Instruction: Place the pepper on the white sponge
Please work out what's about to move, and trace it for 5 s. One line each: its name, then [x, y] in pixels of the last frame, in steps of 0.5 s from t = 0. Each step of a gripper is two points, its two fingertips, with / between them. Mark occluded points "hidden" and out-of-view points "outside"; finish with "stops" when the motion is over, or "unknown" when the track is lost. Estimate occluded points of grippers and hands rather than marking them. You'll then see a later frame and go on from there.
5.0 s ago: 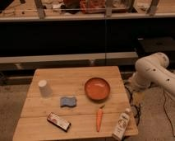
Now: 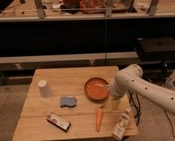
robot's right gripper: [113, 107]/[106, 88] [110, 108]/[104, 89] [107, 110]/[102, 91] [105, 112]/[100, 92] [103, 114]/[100, 95] [102, 116]/[100, 97] [101, 118]/[99, 98] [101, 118]/[98, 98] [104, 118]/[92, 102] [106, 116]/[89, 105] [105, 116]/[89, 105]

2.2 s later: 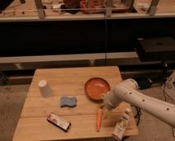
orange toy carrot: [100, 119] [100, 119] [100, 119] [100, 119] [100, 119] [100, 119] [100, 119] [99, 118] [97, 118] [95, 116] [91, 109]
robot's right gripper: [103, 115]/[100, 96] [101, 117]/[99, 97] [100, 118]/[99, 99] [102, 118]/[95, 99] [105, 117]/[90, 103] [106, 116]/[89, 105] [105, 116]/[89, 105] [105, 117]/[88, 107] [101, 117]/[90, 111] [95, 114]/[94, 113] [92, 107]/[91, 106]

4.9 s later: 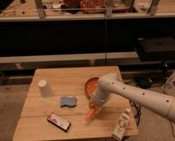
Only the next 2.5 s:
orange toy carrot: [92, 111] [84, 100] [70, 98] [67, 100] [67, 101] [67, 103]
robot's right gripper: [93, 109]/[92, 109] [84, 99]/[83, 98] [70, 95]/[70, 94] [67, 97]/[66, 95] [71, 102]/[64, 93] [73, 103]/[62, 91]

